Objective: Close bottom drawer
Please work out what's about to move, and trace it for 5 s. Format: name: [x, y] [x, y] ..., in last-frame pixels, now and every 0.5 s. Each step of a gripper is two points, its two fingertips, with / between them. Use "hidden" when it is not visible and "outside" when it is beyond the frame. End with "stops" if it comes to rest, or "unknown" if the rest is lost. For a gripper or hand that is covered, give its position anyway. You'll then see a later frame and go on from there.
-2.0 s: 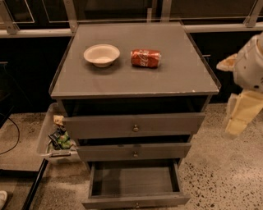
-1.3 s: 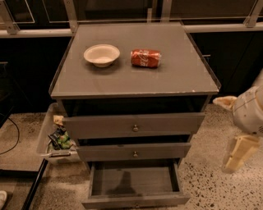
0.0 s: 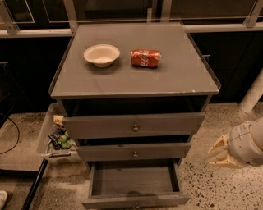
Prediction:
robot gripper with yellow fingers: [208, 153]/[209, 162] [203, 158]/[204, 167] [194, 167]/[195, 175] [189, 174]/[190, 181] [190, 178]/[191, 184] [189, 180]/[190, 187] [183, 184]/[184, 190] [180, 188]/[180, 192] [179, 189]/[180, 194] [177, 191]/[177, 196] [172, 196]/[172, 201]

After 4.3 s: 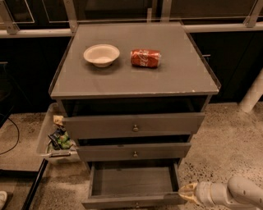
grey wooden drawer with brass knob: [136, 184] [136, 184] [136, 184] [136, 184] [136, 184] [136, 184] [136, 184] [135, 182] [135, 176] stops
robot gripper with yellow fingers: [179, 190]/[179, 195] [173, 195]/[174, 199] [168, 199]/[168, 204] [164, 203]/[164, 207] [162, 203]/[163, 207] [162, 203]/[163, 207] [162, 203]/[163, 207] [163, 198]/[165, 208] [165, 190]/[168, 208] [159, 190]/[160, 198] [157, 188]/[157, 192]

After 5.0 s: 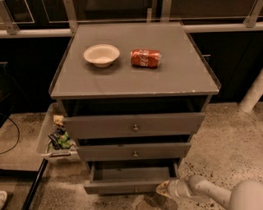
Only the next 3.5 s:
grey wooden drawer with brass knob: [135, 174] [134, 171] [134, 167] [134, 167] [134, 165] stops
robot gripper with yellow fingers: [157, 188]/[157, 192] [157, 186]/[157, 190] [157, 181]/[157, 185] [157, 181]/[157, 185] [159, 174]/[158, 193] [162, 168]/[160, 201] [163, 169]/[161, 204] [172, 175]/[170, 208]

